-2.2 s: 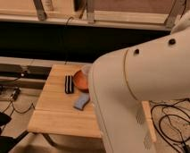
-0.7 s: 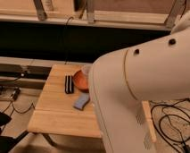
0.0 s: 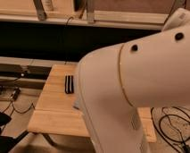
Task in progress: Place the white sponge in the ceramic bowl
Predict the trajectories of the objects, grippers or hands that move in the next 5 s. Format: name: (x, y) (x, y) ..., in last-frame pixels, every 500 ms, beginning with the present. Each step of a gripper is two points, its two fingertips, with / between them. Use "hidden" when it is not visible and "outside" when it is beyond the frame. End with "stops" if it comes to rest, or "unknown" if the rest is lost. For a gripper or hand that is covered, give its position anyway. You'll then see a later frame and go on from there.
robot's right gripper: (158, 62)/(137, 67) (141, 67)/(124, 78) (124, 77)/(110, 90) (117, 83)/(105, 97) (119, 85)/(106, 100) (100, 97)/(91, 114) (88, 98)/(81, 115) (80, 97)/(76, 114) (79, 96)/(75, 114) (82, 98)/(78, 114) (83, 95)/(79, 111)

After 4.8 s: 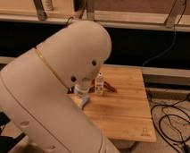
pale blue-white sponge: (82, 102) (82, 102) (82, 102) (82, 102) (82, 102) (81, 101) (81, 101) (84, 98) (85, 93) (86, 88) (85, 83)
robot's right gripper: (82, 96)/(78, 112) (85, 97)/(80, 112) (86, 98)/(81, 113) (85, 97)/(81, 112) (85, 99)/(80, 114) (83, 102)/(79, 113) (82, 106)/(80, 109) (84, 104)/(83, 105) (87, 95)/(86, 96) (85, 89)/(85, 90) (84, 87)/(84, 88)

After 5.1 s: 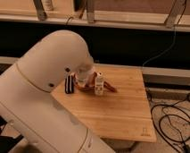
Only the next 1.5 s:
robot's right gripper: (84, 86)/(84, 87) (83, 83)/(82, 85) (84, 80)/(82, 89) (84, 76)/(81, 92)

